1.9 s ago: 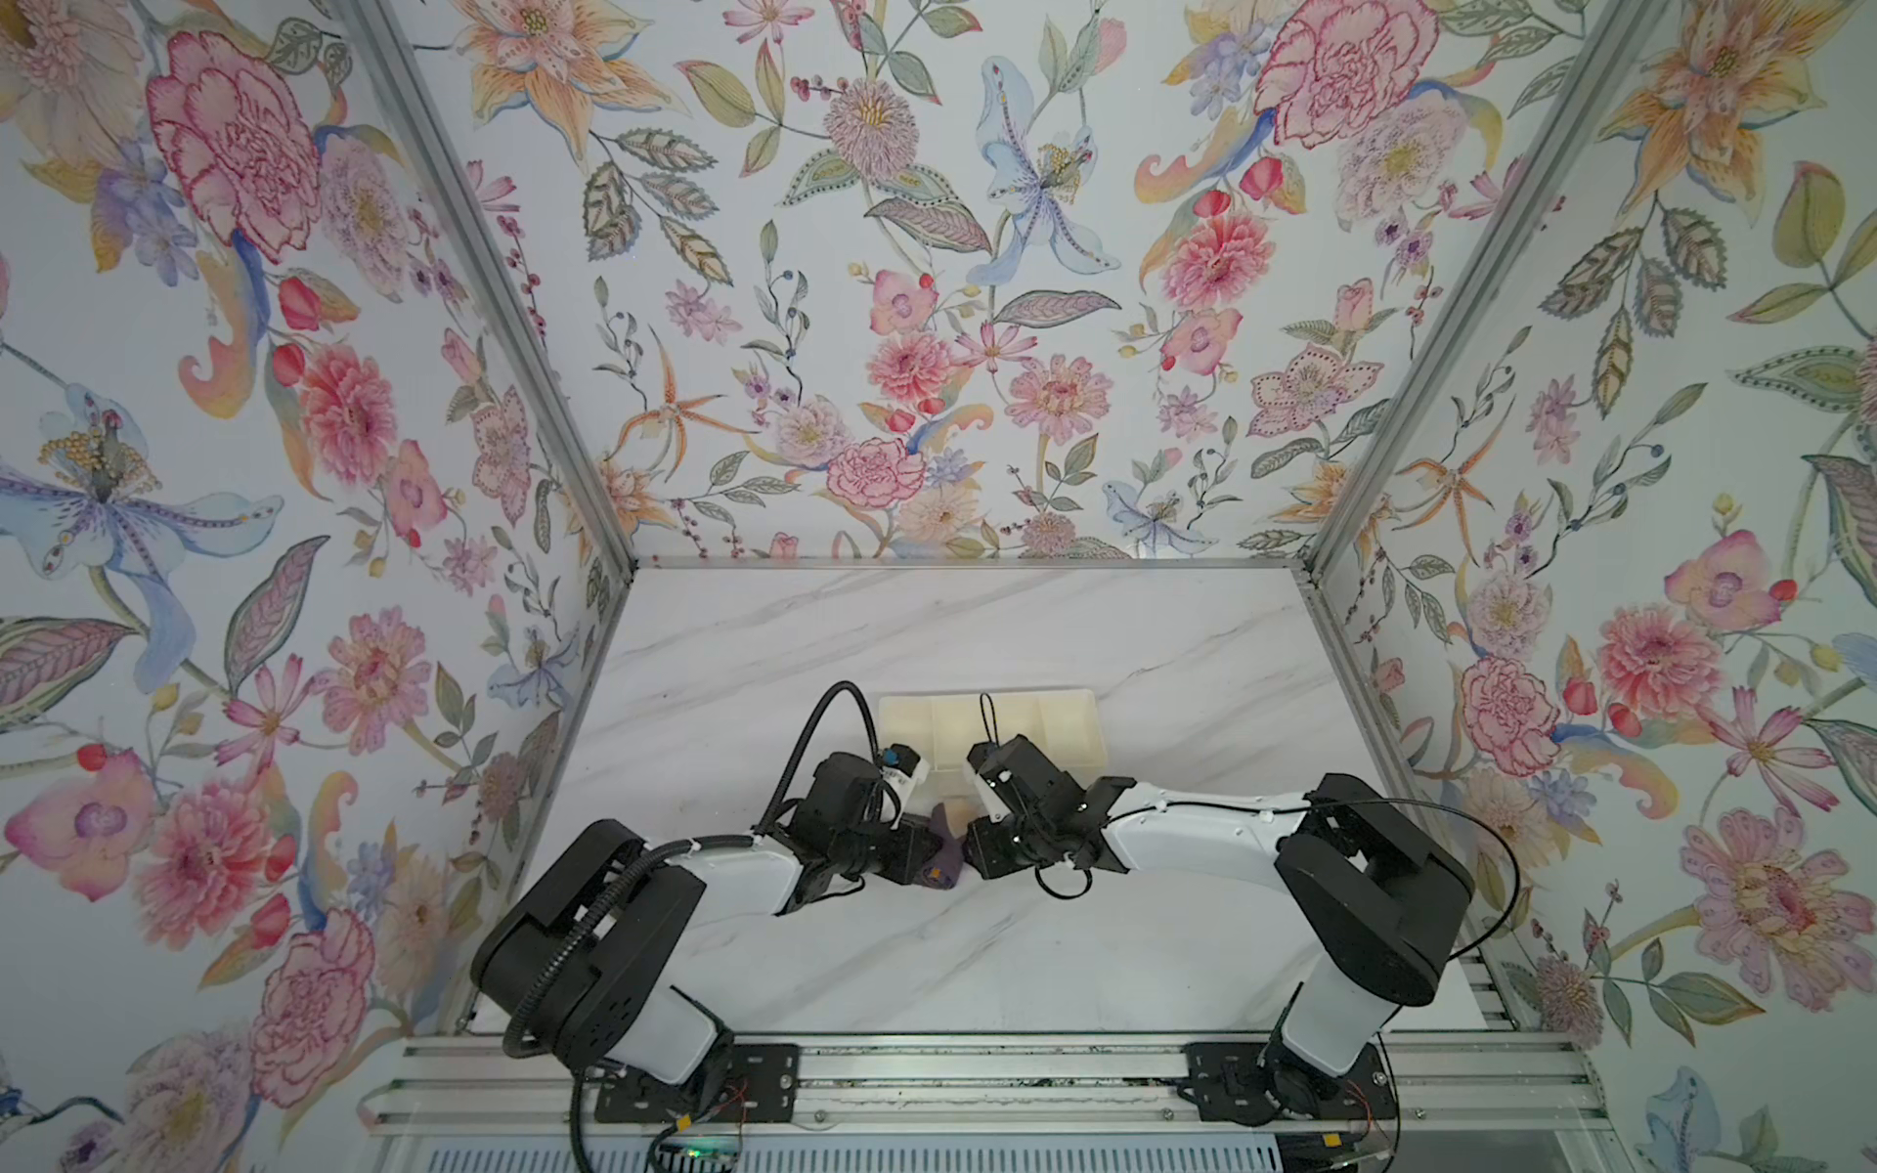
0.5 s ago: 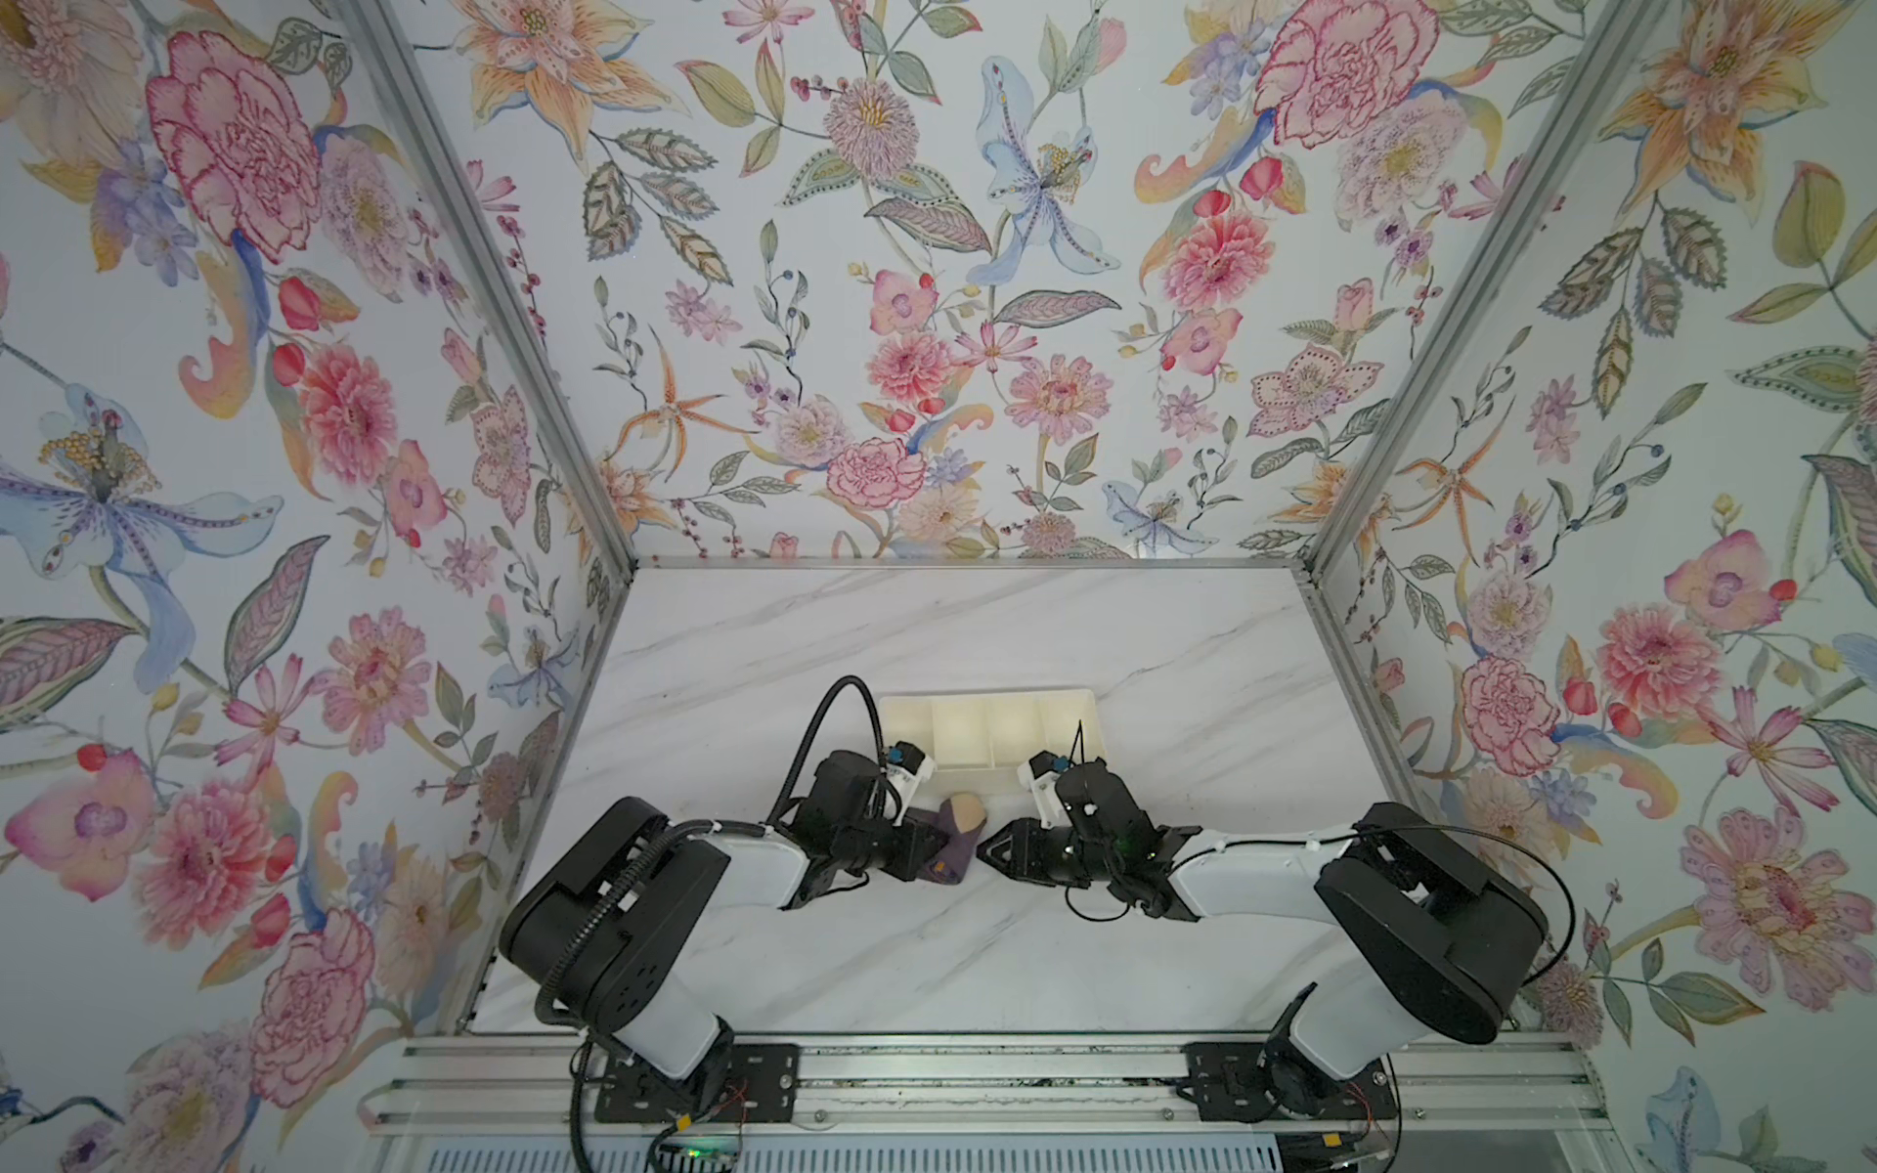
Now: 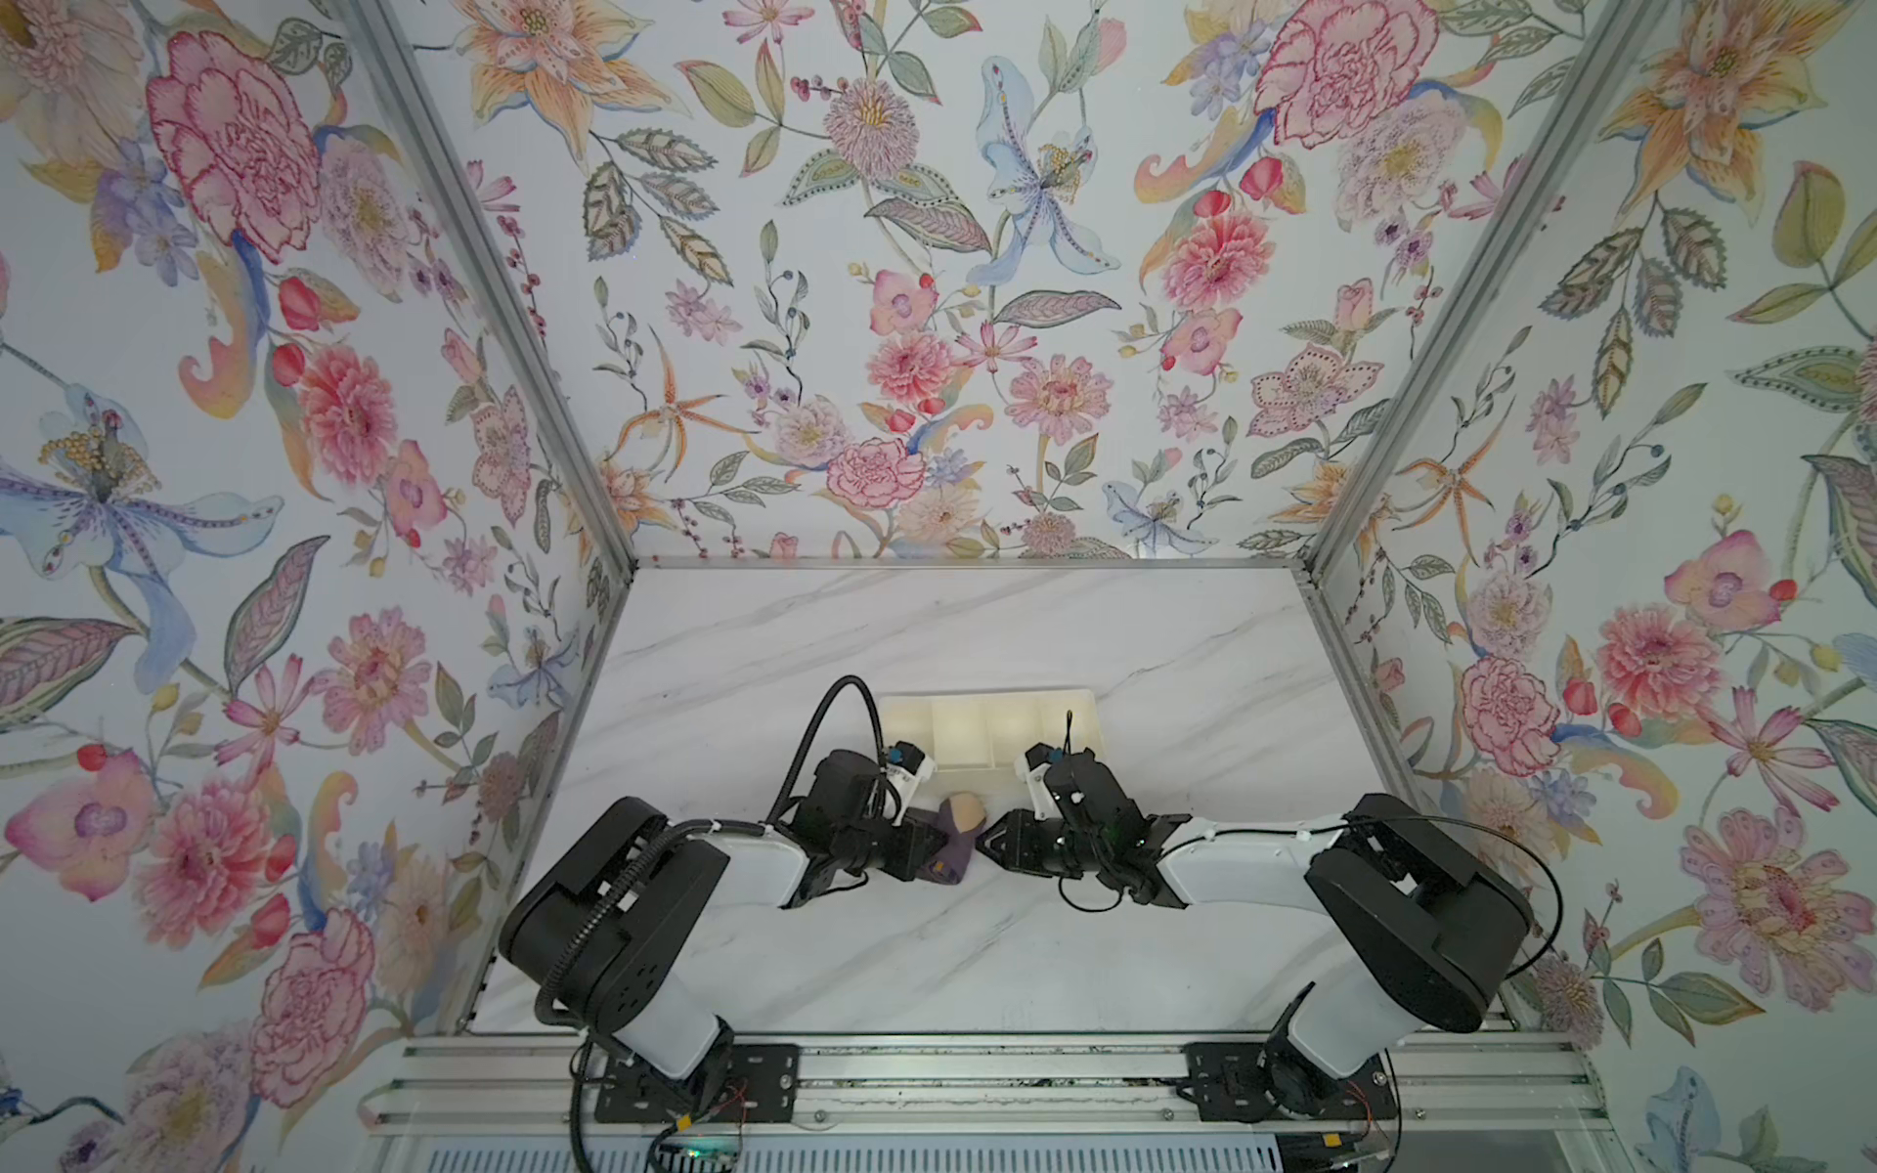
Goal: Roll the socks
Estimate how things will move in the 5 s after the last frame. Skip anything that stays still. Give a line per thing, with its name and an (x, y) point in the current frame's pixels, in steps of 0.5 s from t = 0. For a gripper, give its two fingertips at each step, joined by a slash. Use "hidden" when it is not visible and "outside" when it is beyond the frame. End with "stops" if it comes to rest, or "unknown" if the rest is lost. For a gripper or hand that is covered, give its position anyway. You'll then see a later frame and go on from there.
robot's left gripper: (943, 841)/(944, 841) (942, 840)/(943, 841) (940, 841)/(941, 841) (930, 844)/(931, 845) (929, 844)/(931, 845) (930, 844)/(931, 845) (928, 841)/(930, 841) (917, 841)/(922, 843) (903, 834)/(904, 834) (931, 837)/(932, 838) (934, 847)/(935, 847)
robot's right gripper: (977, 843)/(990, 846) (974, 850)/(988, 852) (963, 846)/(977, 848) (946, 839)/(961, 841) (936, 838)/(956, 840) stops

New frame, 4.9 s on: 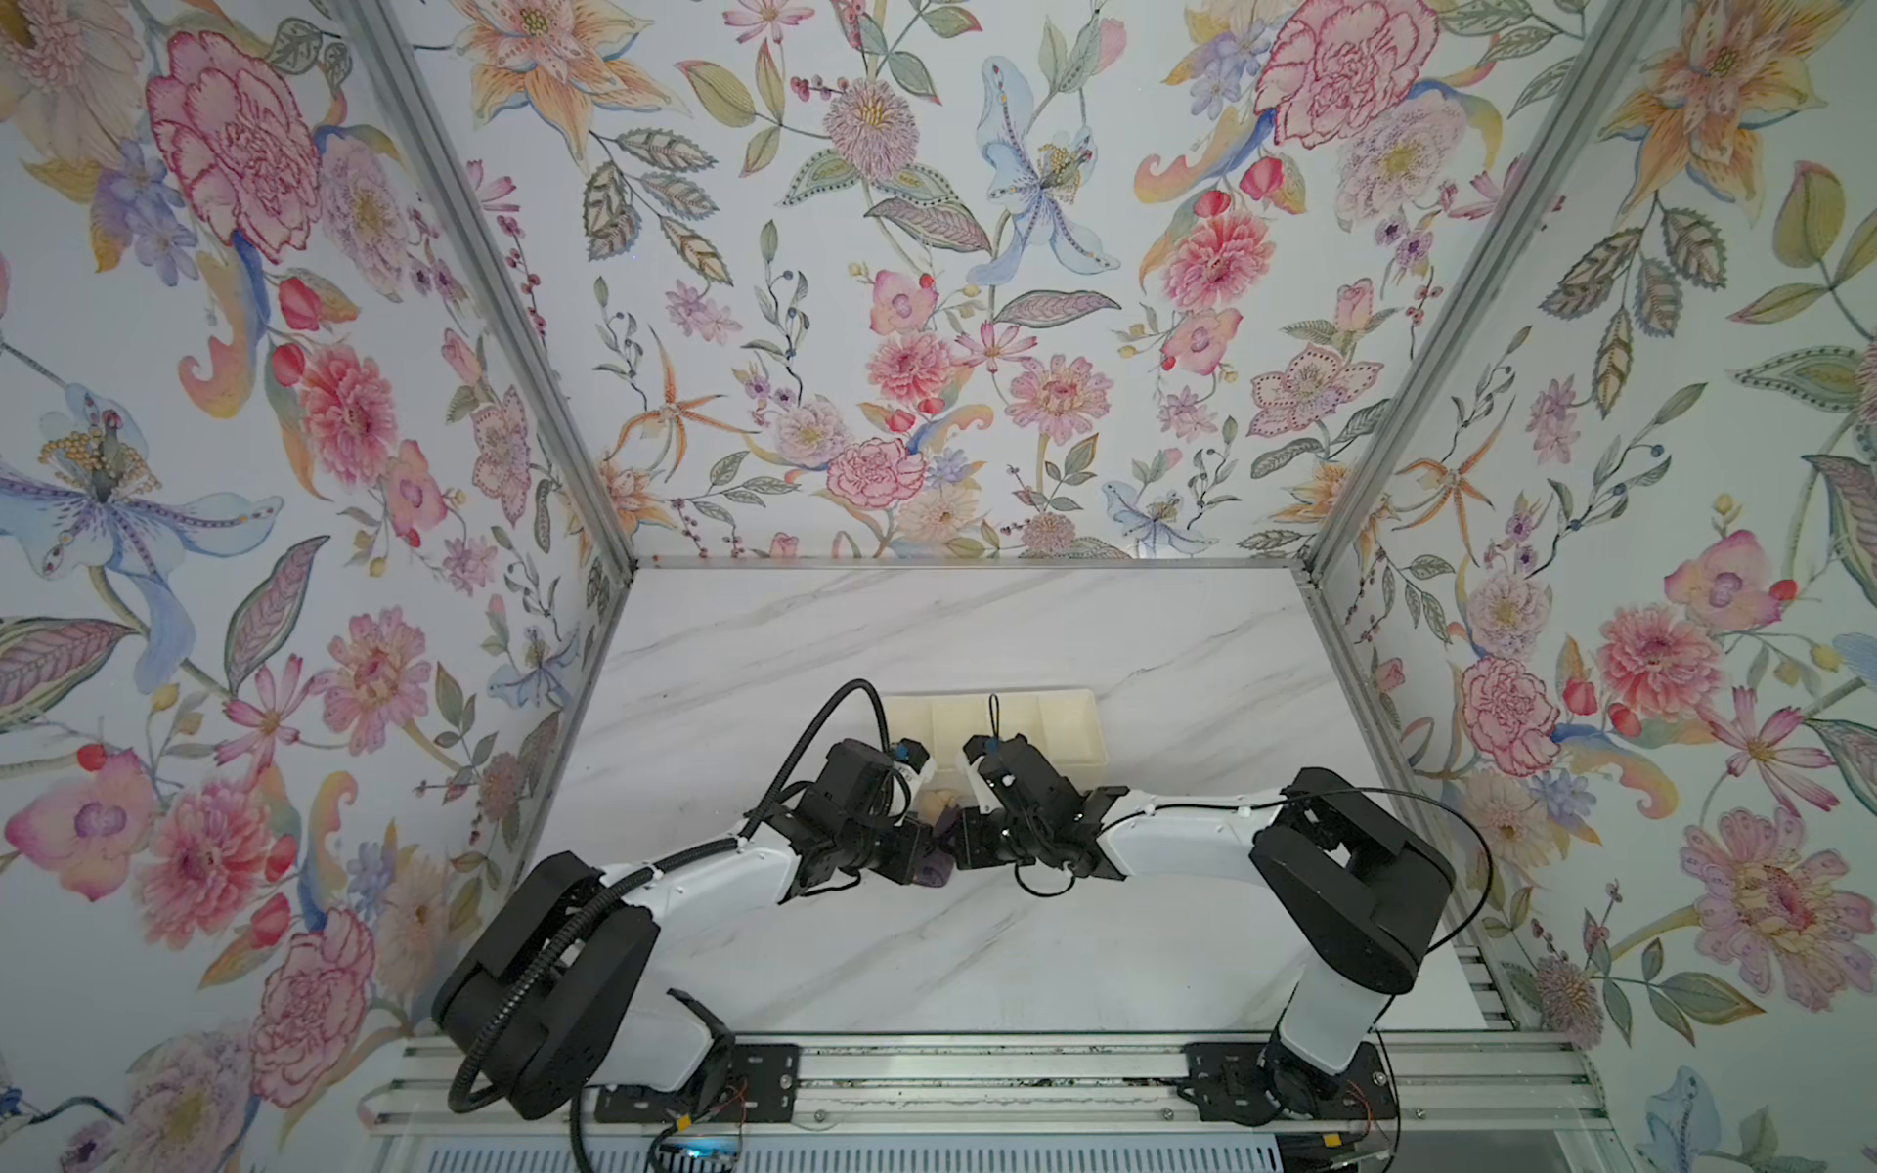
purple and tan socks: (933, 839) (936, 837) (940, 834) (943, 833) (943, 833) (942, 833) (940, 830) (958, 834) (975, 841) stops
robot's left gripper: (933, 846)/(935, 846) (935, 848)/(936, 848) (941, 842)/(942, 842) (939, 839)/(940, 840) (937, 839)/(938, 839) (934, 839)/(935, 839) (935, 835)/(937, 836) (950, 839)/(951, 840) (979, 855)/(980, 856) stops
robot's right gripper: (943, 843)/(946, 843) (945, 843)/(947, 843) (958, 847)/(976, 848) (954, 848)/(971, 852) (947, 850)/(963, 855) (944, 851)/(959, 857) (945, 848)/(952, 850) (961, 851)/(965, 851) (990, 866)/(995, 866) (983, 867)/(1006, 864) (1013, 837)/(1036, 835)

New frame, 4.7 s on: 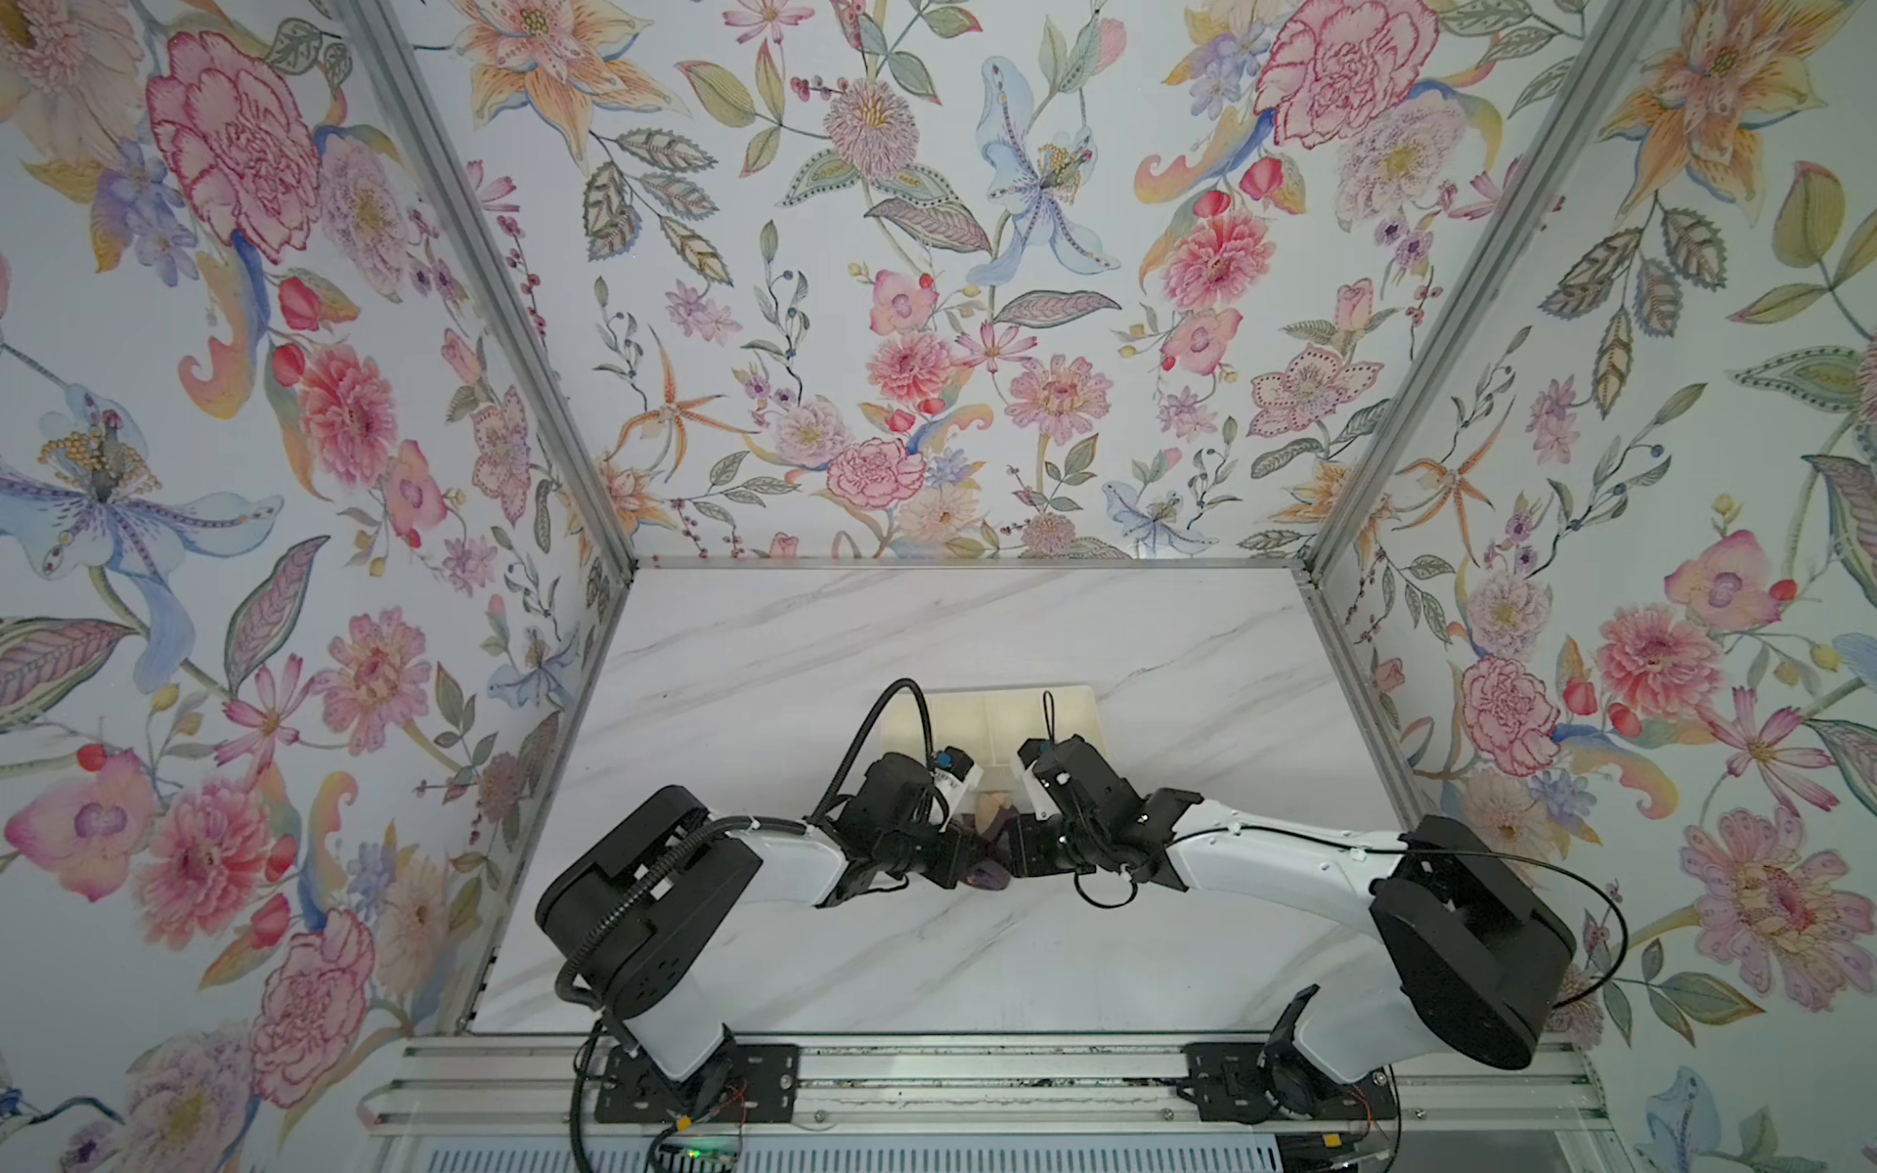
purple and tan socks: (985, 845) (985, 845) (985, 845) (982, 842) (972, 838) (959, 837) (948, 835) (938, 833) (924, 835) (909, 840) (908, 842)
robot's left gripper: (987, 852)/(988, 852) (984, 850)/(985, 850) (980, 849)/(981, 849) (975, 850)/(976, 850) (963, 850)/(965, 850) (955, 852)/(957, 852) (941, 850)/(943, 850) (927, 846)/(932, 848) (908, 848)/(914, 850) (879, 846)/(886, 847) (891, 828)/(896, 829)
robot's right gripper: (991, 851)/(1015, 849) (1021, 842)/(1043, 840) (1011, 853)/(1032, 849) (1000, 845)/(1021, 841) (978, 837)/(997, 834) (960, 834)/(977, 832) (943, 830)/(958, 826) (928, 827)/(944, 820) (915, 829)/(930, 822) (901, 841)/(916, 833) (900, 843)/(915, 835)

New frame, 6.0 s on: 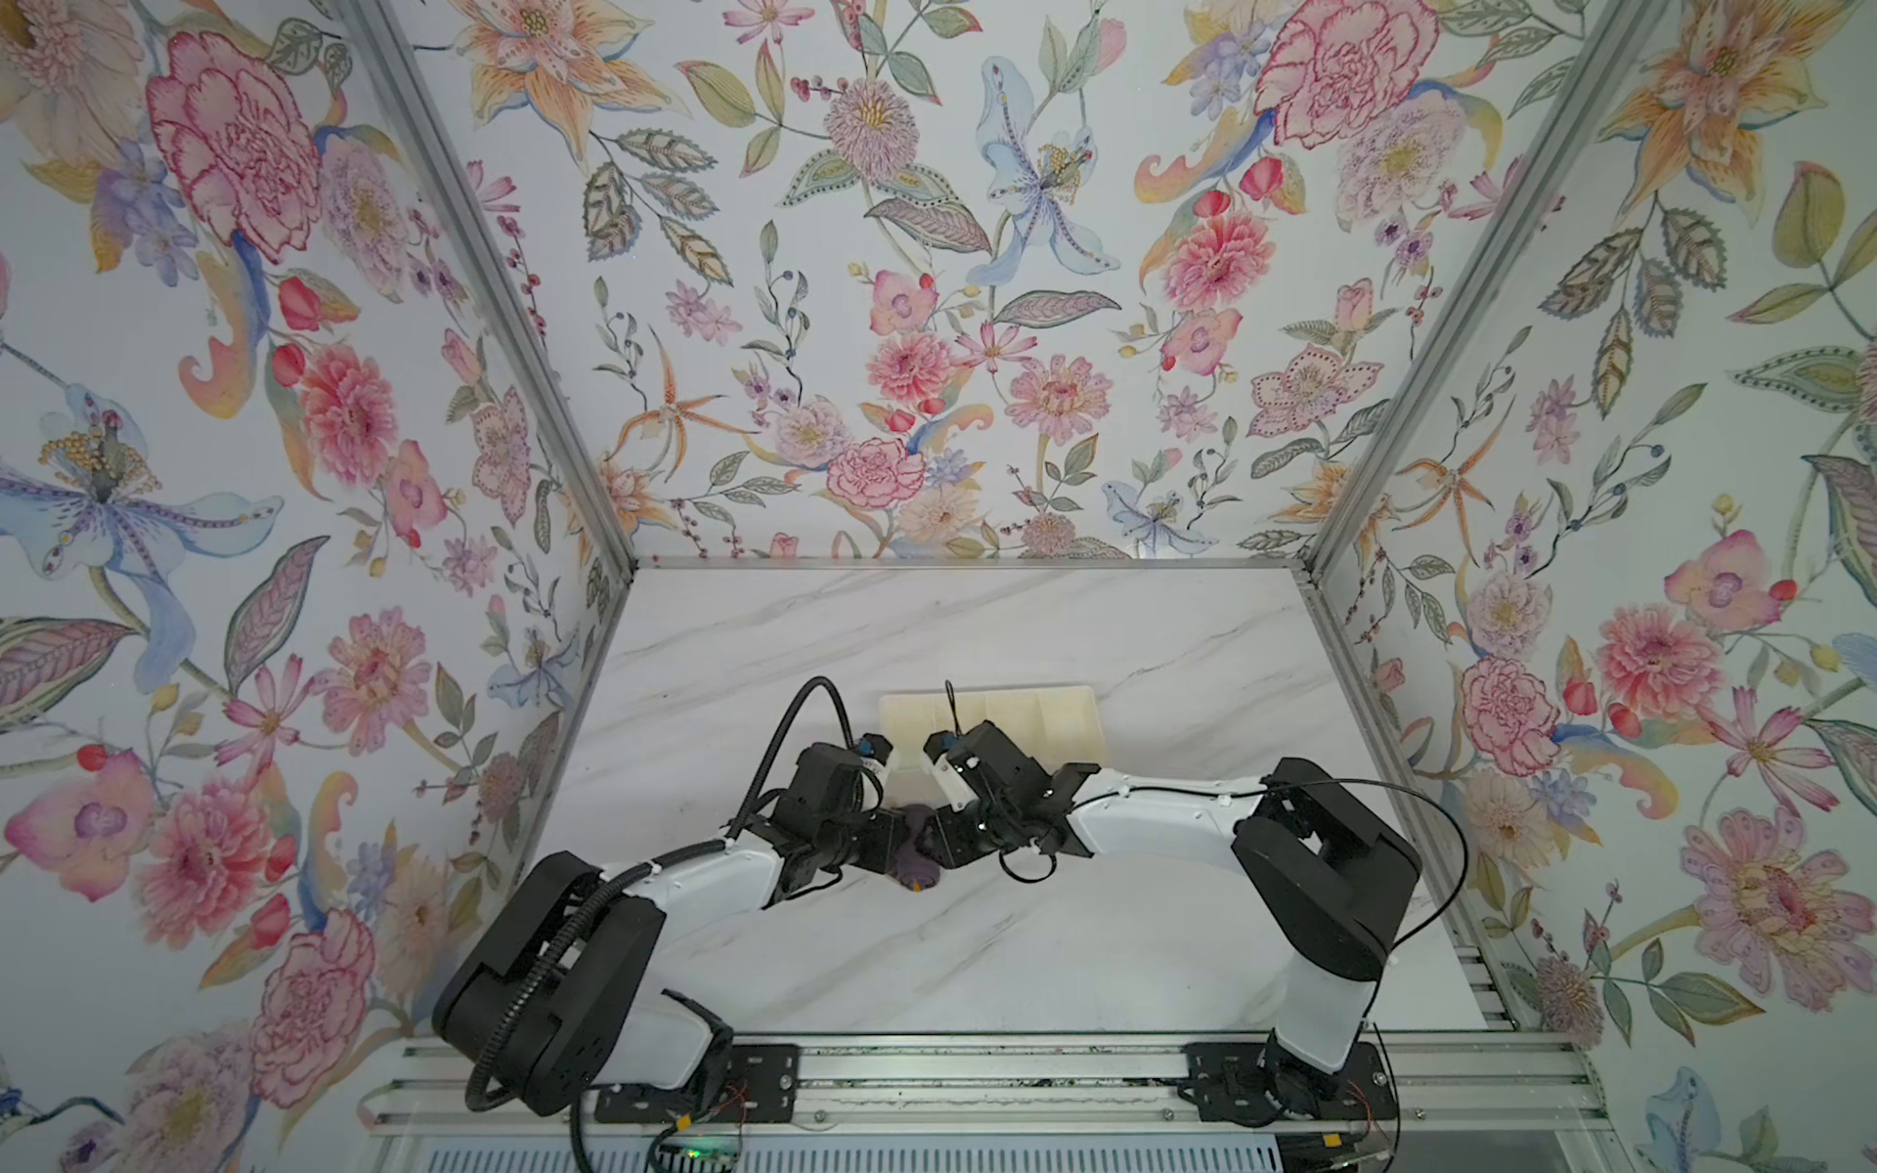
robot's right gripper: (918, 848)/(937, 840) (954, 869)/(969, 867) (941, 861)/(956, 857) (939, 858)/(954, 852) (933, 855)/(949, 849) (938, 852)/(953, 848) (932, 854)/(949, 857) (922, 868)/(939, 872) (916, 852)/(934, 859) stops

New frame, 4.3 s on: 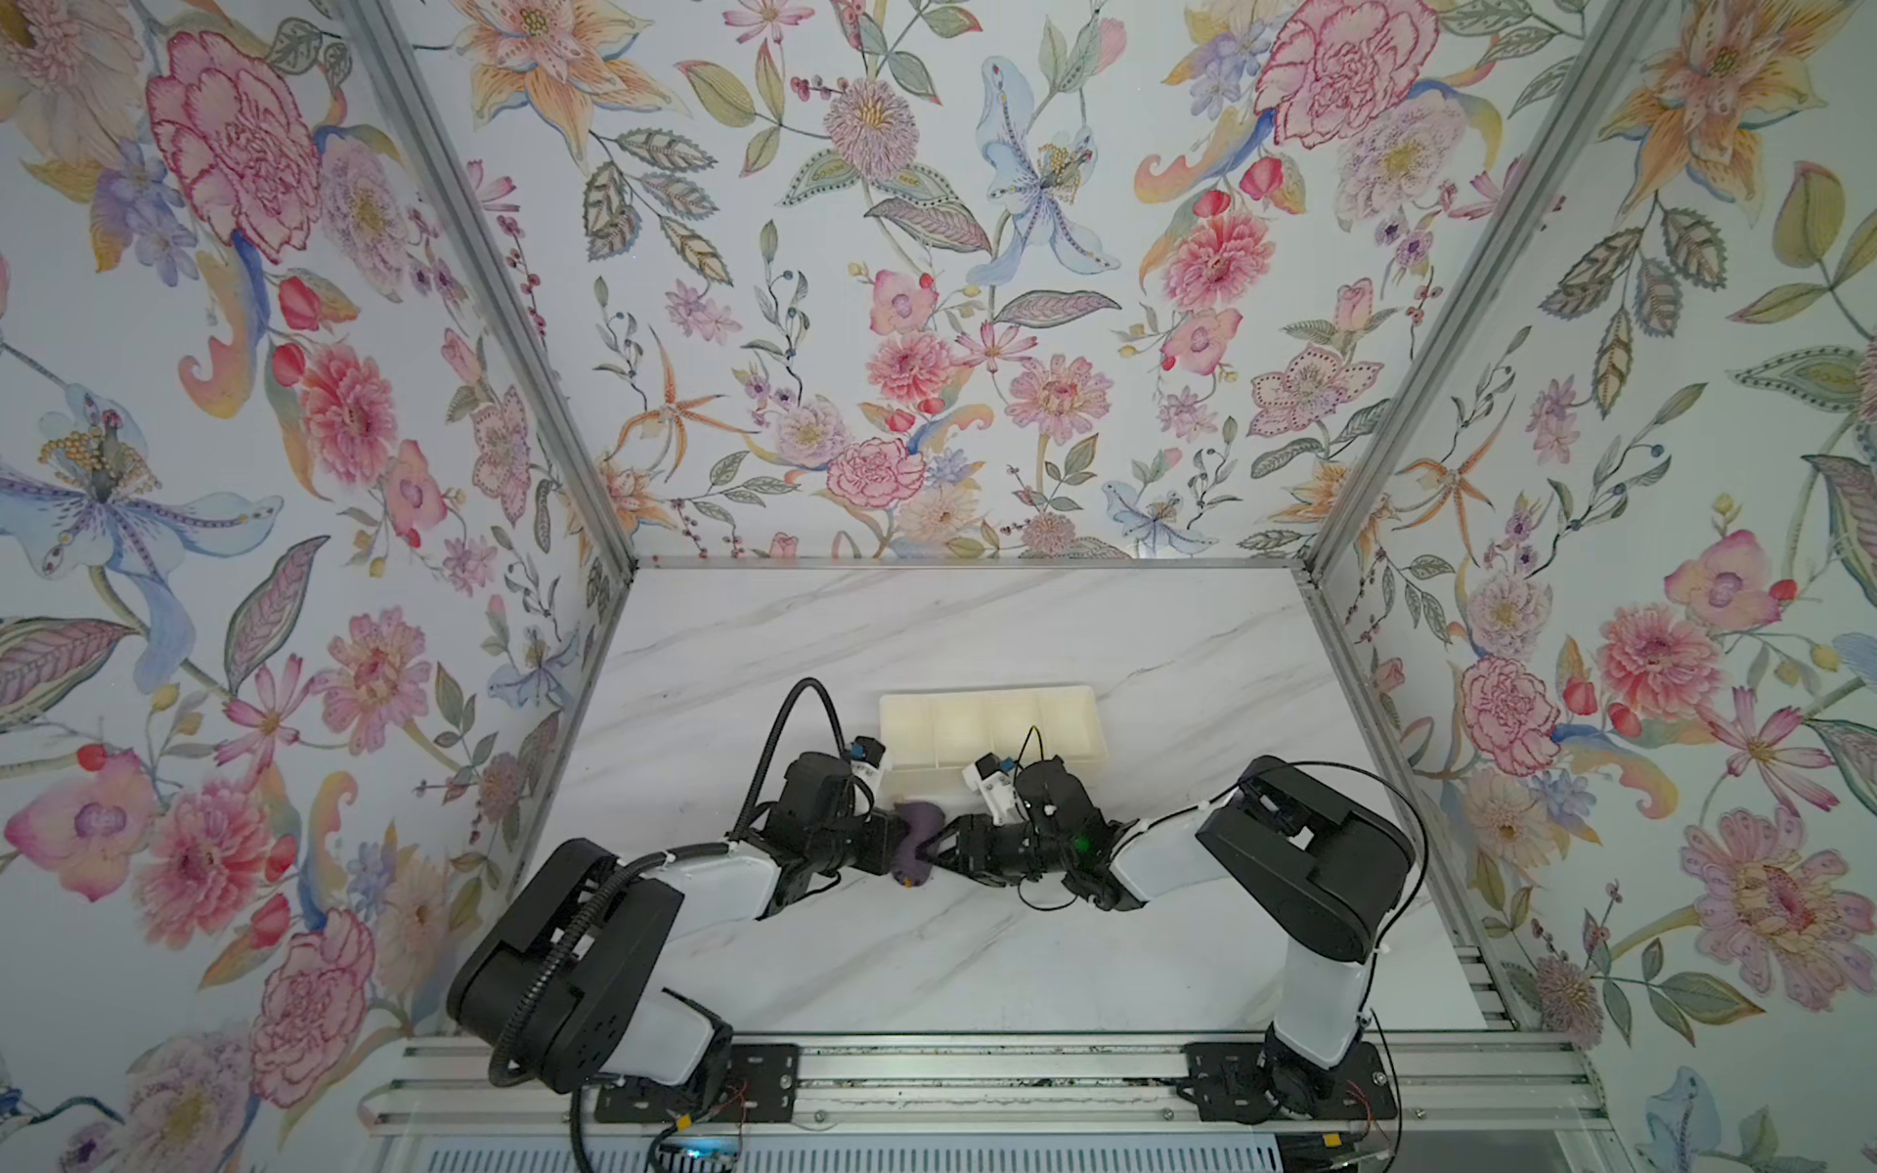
purple and tan socks: (915, 845) (912, 842) (915, 842) (936, 842) (954, 842) stops
robot's left gripper: (907, 830)/(908, 831) (907, 830)/(908, 831) (907, 831)/(908, 831) (935, 824)/(937, 825) (942, 847)/(944, 847) (951, 847)/(953, 847) (958, 849)/(959, 849) (957, 848)/(958, 849) (954, 856)/(956, 856) (937, 858)/(938, 858) (935, 832)/(936, 832)
robot's right gripper: (918, 853)/(938, 861) (910, 842)/(927, 849) (918, 843)/(926, 845) (942, 837)/(951, 836) (957, 847)/(966, 844) (957, 848)/(966, 845) (962, 845)/(971, 841) (960, 838)/(985, 830) (964, 826)/(989, 821) (955, 835)/(980, 826) (955, 839)/(981, 828)

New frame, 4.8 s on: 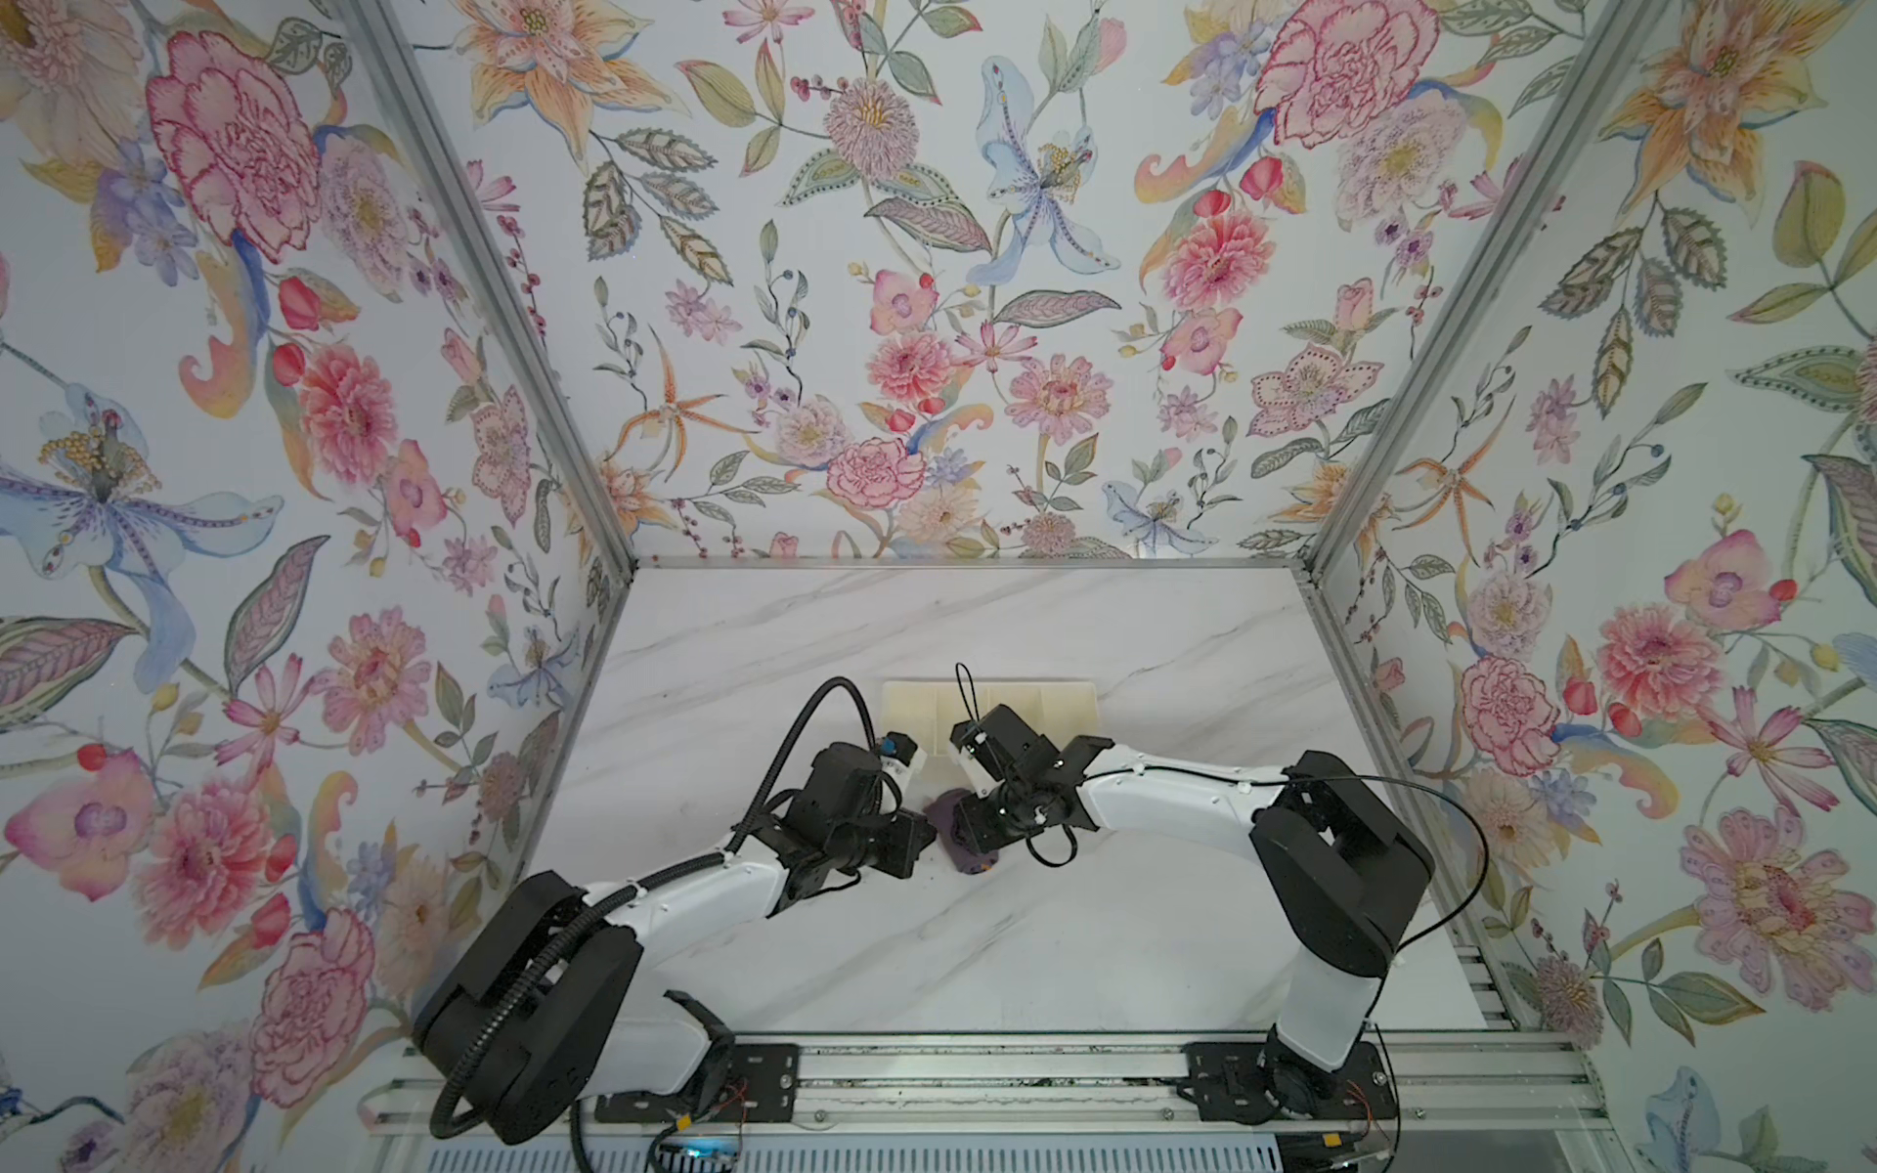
purple and tan socks: (962, 830) (962, 830) (962, 830) (961, 829) (958, 828) (957, 830) (990, 804) (1028, 740) (1055, 697) stops
robot's left gripper: (932, 833)/(934, 834) (941, 826)/(942, 826) (949, 845)/(950, 845) (949, 845)/(950, 845) (937, 830)/(938, 830) (908, 790)/(910, 790) (888, 755)/(889, 755) stops
robot's right gripper: (955, 837)/(981, 827) (955, 839)/(980, 828) (954, 839)/(980, 828) (953, 841)/(982, 829) (951, 841)/(966, 834) (950, 843)/(964, 834) (983, 808)/(998, 802) (1026, 751)/(1041, 748) (1046, 698)/(1061, 697) stops

